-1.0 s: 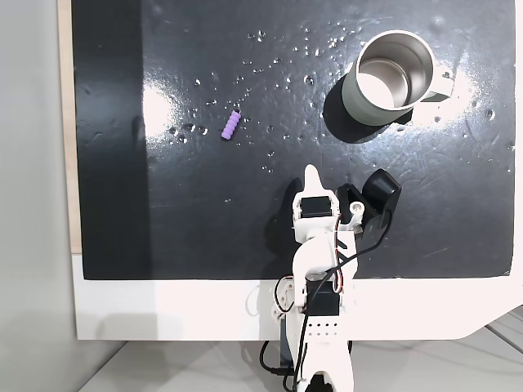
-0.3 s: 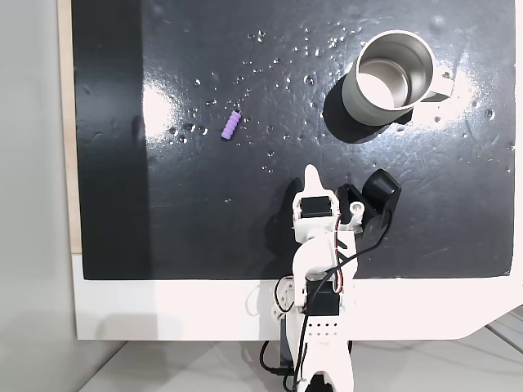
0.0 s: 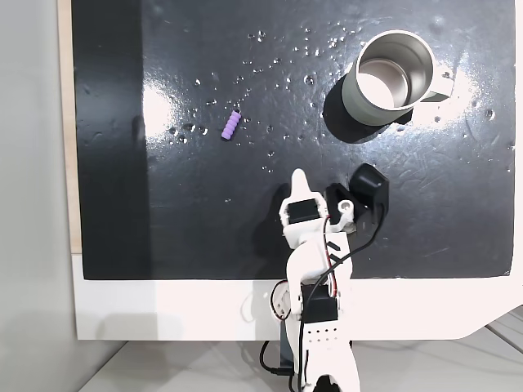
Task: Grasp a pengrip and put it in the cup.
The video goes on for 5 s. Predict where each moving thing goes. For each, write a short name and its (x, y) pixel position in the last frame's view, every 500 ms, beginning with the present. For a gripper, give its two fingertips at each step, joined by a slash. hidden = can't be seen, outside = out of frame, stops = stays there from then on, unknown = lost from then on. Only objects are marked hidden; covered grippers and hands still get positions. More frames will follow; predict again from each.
gripper: (305, 170)/(305, 170) (272, 163)/(271, 163) (226, 155)/(226, 155) (228, 154)/(227, 153) (238, 135)/(222, 125) (246, 124)/(227, 112) (246, 125)/(241, 122) (256, 118)/(255, 117) (340, 93)/(339, 91) (408, 71)/(407, 70) (415, 51)/(415, 50)

